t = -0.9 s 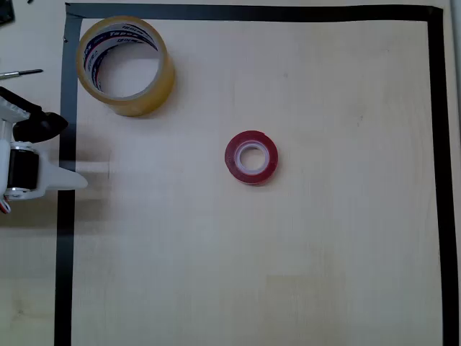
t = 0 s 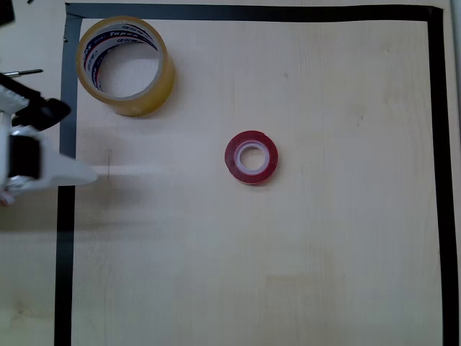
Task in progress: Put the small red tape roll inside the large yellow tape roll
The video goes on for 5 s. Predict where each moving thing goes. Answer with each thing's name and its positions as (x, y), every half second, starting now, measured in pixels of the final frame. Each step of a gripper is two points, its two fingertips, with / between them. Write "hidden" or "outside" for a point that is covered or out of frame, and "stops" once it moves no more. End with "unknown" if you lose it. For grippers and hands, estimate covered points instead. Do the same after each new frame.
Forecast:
small red tape roll: (251, 157) (251, 157) (251, 157) (251, 157) (249, 155) (226, 154) (181, 122) (114, 66) (126, 66) (129, 68) (130, 69)
gripper: (93, 176)/(93, 176) (163, 166)/(167, 165) (210, 163)/(235, 153) (220, 165)/(245, 155) (218, 173)/(239, 166) (207, 175)/(214, 173) (157, 133)/(165, 128) (93, 87)/(99, 81) (100, 80)/(110, 66) (124, 100)/(147, 79) (107, 171)/(125, 165)

